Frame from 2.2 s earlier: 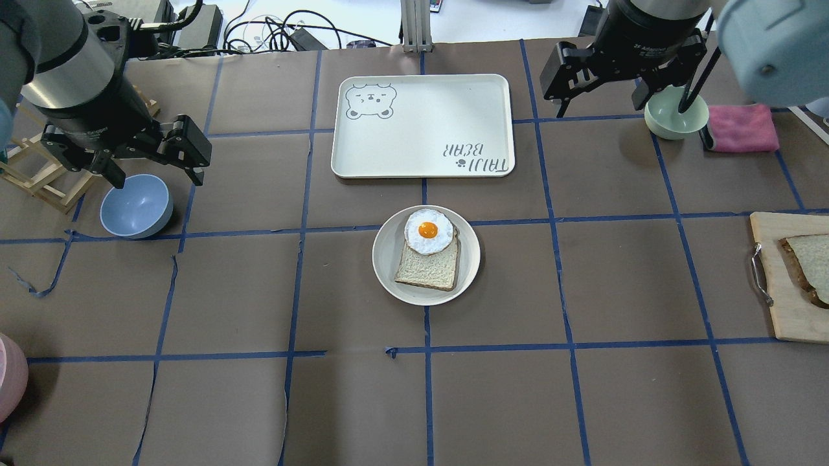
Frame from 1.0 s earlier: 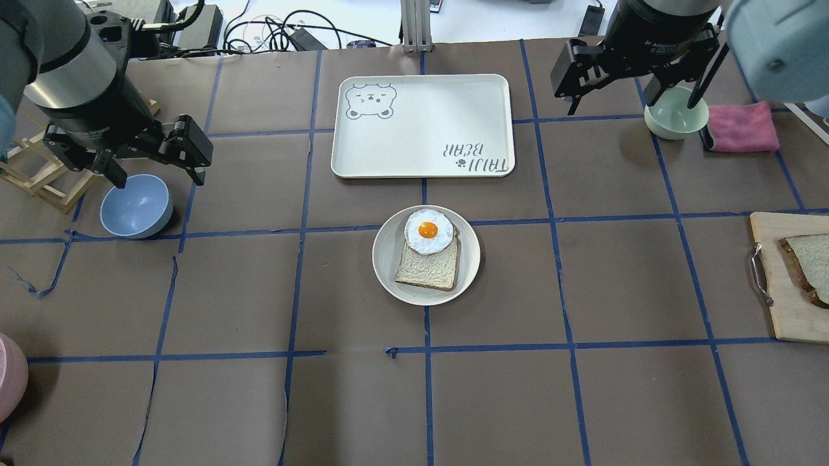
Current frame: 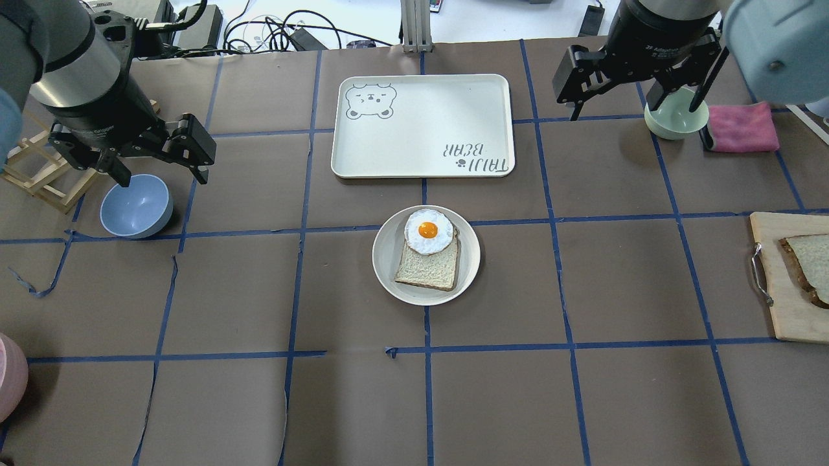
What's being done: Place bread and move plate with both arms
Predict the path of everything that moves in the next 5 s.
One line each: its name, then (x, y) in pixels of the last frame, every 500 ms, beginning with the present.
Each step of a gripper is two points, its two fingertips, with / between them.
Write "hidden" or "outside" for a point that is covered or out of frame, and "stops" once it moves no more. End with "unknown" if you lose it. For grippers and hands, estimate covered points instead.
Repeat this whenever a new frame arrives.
bread slice with dark crust: (815, 268) (815, 268) (815, 268) (815, 268) (815, 268) (815, 268) (815, 268) (818, 269) (820, 267) (826, 257) (795, 215)
robot's left gripper: (131, 182)/(203, 179) (132, 180)/(204, 178) (132, 181)/(203, 178) (131, 181)/(202, 178) (132, 181)/(203, 179) (133, 181)/(204, 178) (141, 182)/(212, 177) (151, 184)/(220, 178) stops
robot's right gripper: (574, 114)/(648, 105) (580, 114)/(653, 105) (645, 132)/(715, 126) (747, 196)/(813, 193) (774, 244)/(821, 245) (783, 257)/(816, 258) (784, 261)/(814, 261) (792, 263)/(801, 263) (802, 263)/(803, 263) (820, 246)/(821, 246) (800, 189)/(801, 189)

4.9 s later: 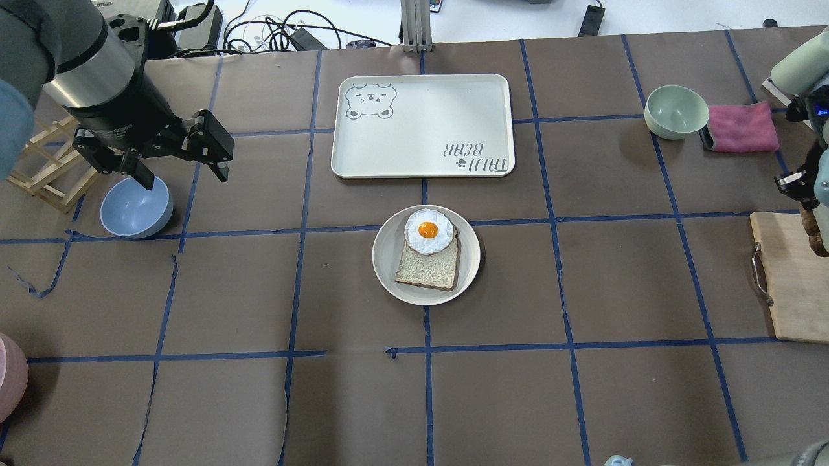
bread slice with dark crust: (820, 223) (704, 188) (529, 221) (467, 248) (435, 255) (431, 252) (430, 251) (430, 250) stops
robot's left gripper: (155, 184)/(223, 177) (154, 184)/(223, 177) (157, 188)/(224, 180) (157, 187)/(224, 181) (157, 188)/(224, 181) (157, 187)/(224, 180) (158, 186)/(225, 178) (158, 187)/(224, 179) (156, 189)/(223, 181) (154, 190)/(221, 183) (179, 199)/(240, 190)
robot's right gripper: (807, 203)/(809, 202) (698, 162)/(699, 162) (519, 192)/(520, 192) (440, 229)/(442, 229) (419, 231)/(420, 231) (417, 230)/(418, 230) (416, 228)/(417, 229) (414, 228)/(415, 228) (403, 222)/(427, 228) (428, 177)/(479, 181) (499, 134)/(559, 125)

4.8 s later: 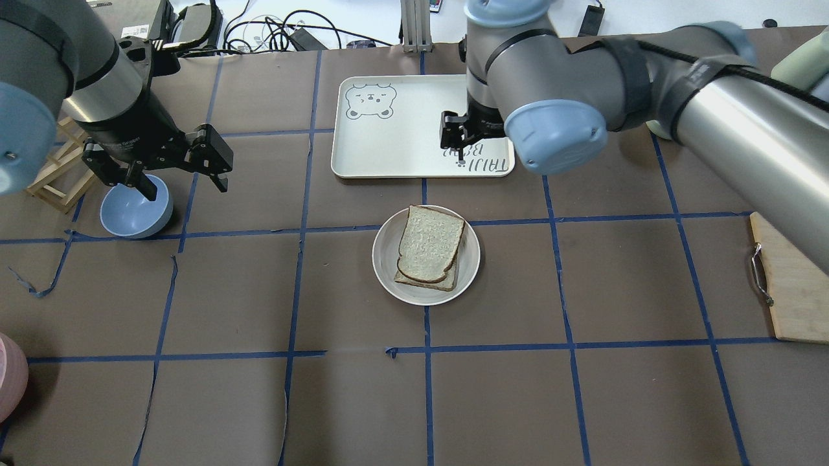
bread slice with dark crust: (430, 243) (430, 243) (430, 243) (430, 243) (430, 243) (430, 243) (428, 240) (431, 221) (428, 189) (419, 147) (422, 113)
round white plate: (426, 255) (426, 255) (426, 255) (426, 255) (426, 255) (426, 255) (425, 251) (428, 234) (424, 204) (413, 161) (415, 126)
square bread slice: (427, 261) (427, 261) (427, 261) (427, 261) (427, 261) (427, 261) (427, 256) (430, 237) (427, 207) (418, 165) (420, 131)
fried egg: hidden hidden hidden hidden hidden hidden hidden (425, 199) (418, 181) (407, 140) (410, 107)
robot's left gripper: (158, 195)/(223, 187) (212, 197)/(269, 189) (284, 205)/(330, 199) (331, 226)/(368, 221) (350, 249)/(383, 245) (356, 255)/(387, 250) (373, 256)/(378, 255) (378, 246)/(381, 245) (371, 211)/(373, 211) (358, 171)/(360, 170) (364, 133)/(366, 132)
robot's right gripper: (464, 154)/(519, 151) (518, 118)/(581, 106) (557, 118)/(624, 102) (566, 120)/(636, 108) (567, 119)/(639, 112) (564, 120)/(635, 113) (563, 121)/(634, 113) (564, 122)/(635, 114) (564, 121)/(634, 114) (565, 119)/(636, 110) (568, 114)/(639, 104)

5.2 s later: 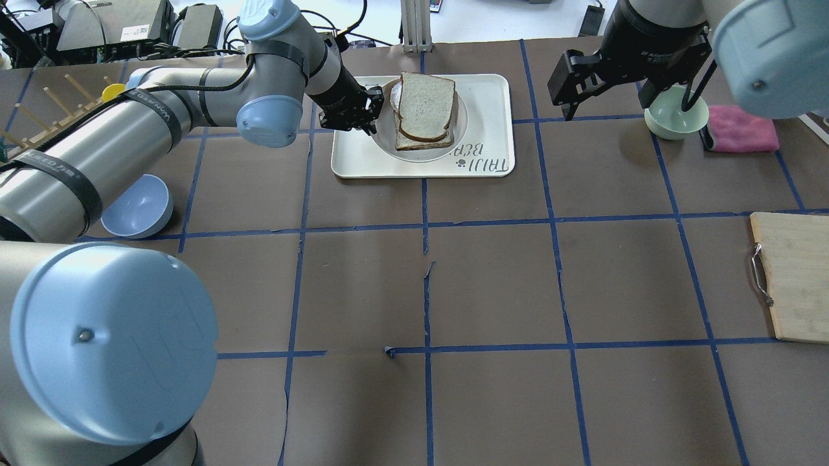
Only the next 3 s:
round white plate: (418, 119) (426, 121) (433, 122) stops
square bread slice: (424, 124) (431, 126) (438, 128) stops
robot's left gripper: (370, 131)/(372, 130) (380, 134)/(382, 133) (387, 133)/(389, 132) (373, 130)/(397, 116) (328, 129)/(368, 109) (265, 135)/(318, 120) (210, 160)/(272, 156)

